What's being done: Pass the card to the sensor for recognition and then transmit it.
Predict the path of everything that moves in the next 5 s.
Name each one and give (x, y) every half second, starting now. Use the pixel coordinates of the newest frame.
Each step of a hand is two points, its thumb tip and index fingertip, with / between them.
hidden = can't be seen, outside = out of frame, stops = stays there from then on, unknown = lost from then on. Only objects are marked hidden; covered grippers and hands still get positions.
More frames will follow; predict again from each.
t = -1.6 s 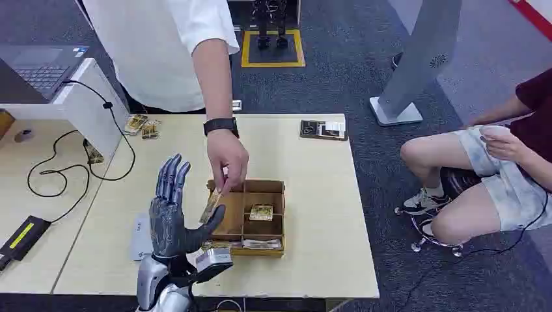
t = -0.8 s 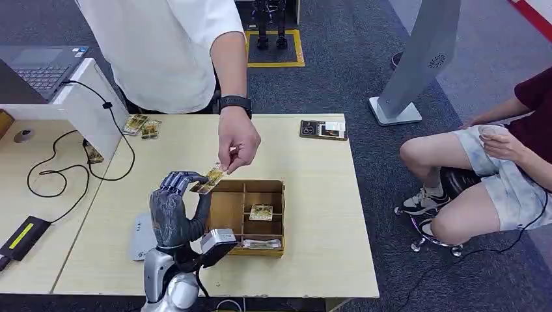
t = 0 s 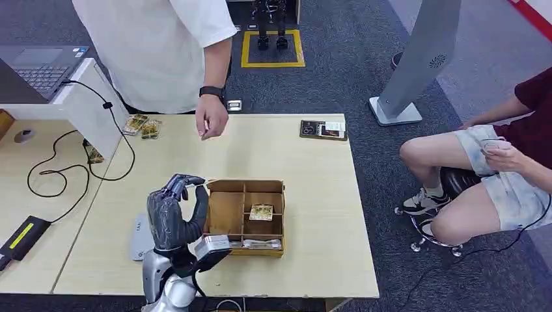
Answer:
yellow printed card: (199, 183) (177, 182) (156, 183) (137, 190) (139, 201) (152, 214) (156, 214) (159, 214) stops
white handheld controller: (496, 147) (484, 168) (473, 185) (466, 196) (462, 203) (460, 205) (459, 201) (457, 200) (457, 199) (463, 190) (470, 181)
robot hand: (201, 186)/(204, 181) (182, 186)/(184, 180) (160, 188)/(162, 182) (135, 193)/(134, 188) (133, 205)/(131, 199) (147, 217)/(144, 210) (155, 217)/(152, 211) (158, 216)/(155, 211) stops
standing person's hand: (202, 134)/(204, 140) (194, 127)/(200, 135) (189, 122)/(198, 133) stops
seated person's right hand: (486, 150)/(484, 155) (478, 171)/(477, 178) (471, 185)/(471, 195) (465, 189)/(464, 203) (461, 193)/(461, 209) (459, 197)/(461, 212) (460, 193)/(460, 207) (459, 191)/(457, 205) (457, 192)/(455, 205) (463, 187)/(461, 197) (469, 181)/(468, 189)

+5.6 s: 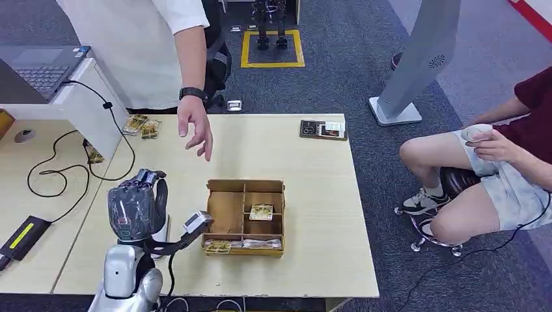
yellow printed card: (157, 175) (164, 141) (160, 137) (155, 133) stops
white handheld controller: (478, 134) (466, 119) (485, 133) (504, 147) (520, 158) (526, 157) (531, 156) (528, 152) (513, 142) (499, 135) (494, 136)
robot hand: (162, 179)/(164, 174) (161, 144)/(163, 138) (169, 164)/(162, 146) (177, 185)/(161, 154) (184, 207)/(160, 166) (183, 236)/(162, 194) (182, 266)/(164, 222) (190, 285)/(180, 242) (209, 289)/(215, 249) (230, 272)/(240, 233) (237, 253)/(249, 216)
standing person's hand: (183, 134)/(188, 147) (177, 133)/(170, 144) (170, 131)/(167, 139) (163, 130)/(164, 135) (156, 128)/(161, 132) (150, 128)/(156, 134) (143, 128)/(150, 136) (140, 128)/(147, 138) stops
seated person's right hand: (475, 135)/(467, 144) (463, 122)/(456, 130) (482, 134)/(474, 143) (500, 147)/(492, 156) (516, 157)/(507, 166) (520, 155)/(512, 162) (524, 152)/(516, 158) (520, 147)/(513, 152) (503, 136)/(498, 141) (489, 131)/(488, 139) (483, 134)/(485, 143)

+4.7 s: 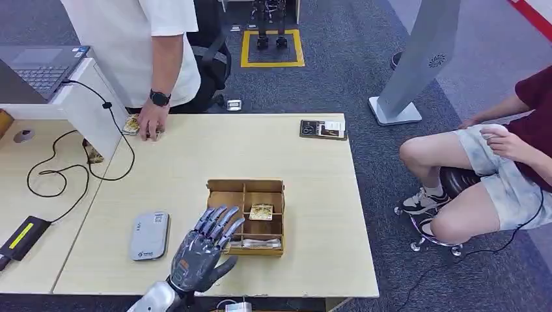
white handheld controller: (495, 133) (493, 138) (488, 145) (489, 147) (493, 144) (488, 147) (486, 151) (483, 161) (485, 166) (493, 164) (497, 164)
robot hand: (235, 259)/(243, 220) (237, 249)/(253, 213) (233, 254)/(251, 217) (231, 257)/(247, 218) (237, 257)/(247, 214) (234, 246)/(235, 204) (231, 248)/(236, 208) (226, 251)/(233, 210) (220, 252)/(226, 211) (213, 252)/(217, 209) (212, 256)/(213, 211)
seated person's right hand: (485, 131)/(486, 140) (482, 136)/(484, 144) (479, 144)/(478, 149) (479, 147)/(480, 154) (483, 143)/(484, 152) (479, 148)/(481, 156) (477, 151)/(479, 159) (479, 161)/(479, 169) (481, 166)/(481, 174) (483, 164)/(485, 172) (485, 164)/(489, 172)

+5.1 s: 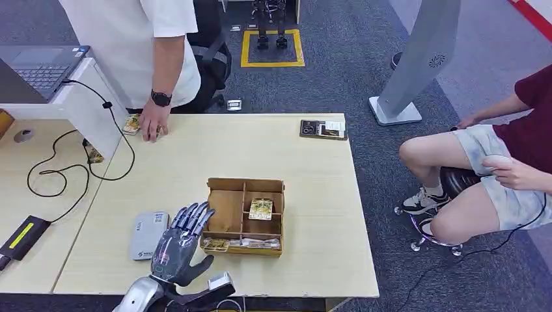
yellow printed card: (215, 245) (215, 245) (215, 245) (216, 246) (216, 247) (216, 247) (217, 248) (218, 251) (220, 254) (223, 254) (226, 259)
white handheld controller: (498, 164) (500, 164) (500, 164) (498, 164) (503, 163) (508, 161) (509, 158) (508, 155) (508, 152) (512, 153) (515, 152)
robot hand: (212, 257)/(213, 211) (208, 252)/(210, 213) (202, 250)/(207, 238) (202, 256)/(208, 233) (204, 261)/(208, 224) (203, 267)/(208, 225) (204, 270)/(210, 236) (206, 269)/(211, 249) (208, 269)/(214, 259) (212, 271)/(220, 255) (211, 270)/(215, 263)
seated person's right hand: (486, 164)/(490, 172) (489, 164)/(492, 172) (490, 164)/(492, 172) (486, 163)/(492, 172) (490, 162)/(495, 171) (496, 160)/(499, 169) (497, 157)/(499, 166) (496, 154)/(498, 162) (495, 152)/(498, 159) (500, 153)/(502, 160) (503, 152)/(505, 160)

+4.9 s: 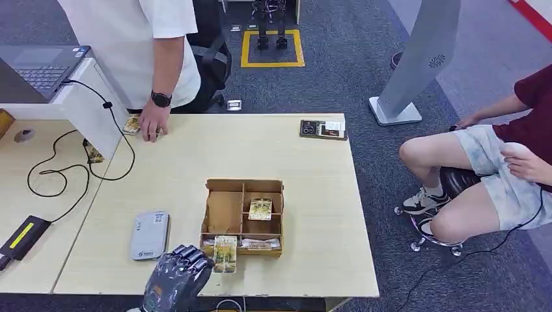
yellow printed card: (225, 254) (227, 280) (228, 285) (228, 285) (228, 286) (228, 287) (228, 287) (229, 289) (231, 293) (233, 296) hidden
yellow printed card: (260, 209) (260, 209) (260, 209) (260, 209) (260, 209) (260, 209) (260, 209) (260, 215) (258, 228) (257, 236) (256, 238)
cardboard organizer box: (243, 218) (243, 218) (243, 218) (243, 218) (243, 218) (243, 218) (243, 218) (242, 223) (240, 236) (239, 245) (238, 247)
white handheld controller: (515, 153) (517, 152) (517, 143) (504, 134) (496, 131) (489, 130) (487, 130) (488, 131) (490, 132) (495, 132) (504, 130)
robot hand: (210, 269)/(213, 262) (219, 275)/(222, 268) (224, 288)/(228, 255) (231, 279)/(238, 243) (241, 274)/(256, 239) (253, 273)/(275, 238) (258, 271)/(279, 233) (260, 269)/(278, 234) (261, 268)/(273, 247) (261, 269)/(270, 259) (261, 275)/(269, 267)
seated person's right hand: (503, 153)/(505, 160) (504, 151)/(506, 160) (506, 140)/(505, 147) (493, 131)/(492, 138) (484, 129)/(485, 136) (477, 128)/(479, 135) (477, 128)/(478, 136) (478, 129)/(479, 137) (480, 130)/(481, 138) (485, 130)/(485, 138) (494, 128)/(492, 135)

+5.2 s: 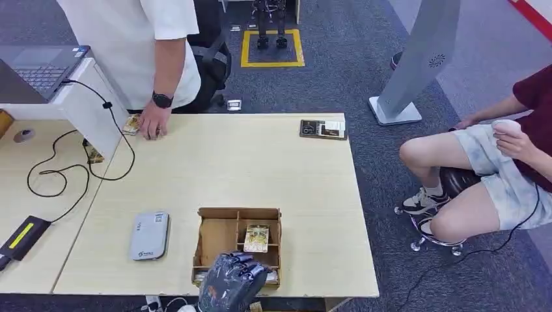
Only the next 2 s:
yellow printed card: hidden hidden (207, 212) (194, 184) (181, 156)
white handheld controller: (507, 129) (502, 122) (499, 115) (504, 112) (509, 109)
robot hand: (261, 278)/(268, 271) (232, 242)/(237, 234) (207, 210)/(209, 200) (205, 188)/(195, 173) (202, 167)/(180, 147)
standing person's hand: (140, 128)/(147, 139) (173, 153)/(180, 162) (199, 172)/(205, 179) (196, 164)/(198, 172) (194, 156)/(191, 165)
seated person's right hand: (498, 127)/(495, 134) (492, 121)/(488, 128) (488, 116)/(484, 123) (494, 112)/(489, 119) (499, 109)/(494, 116)

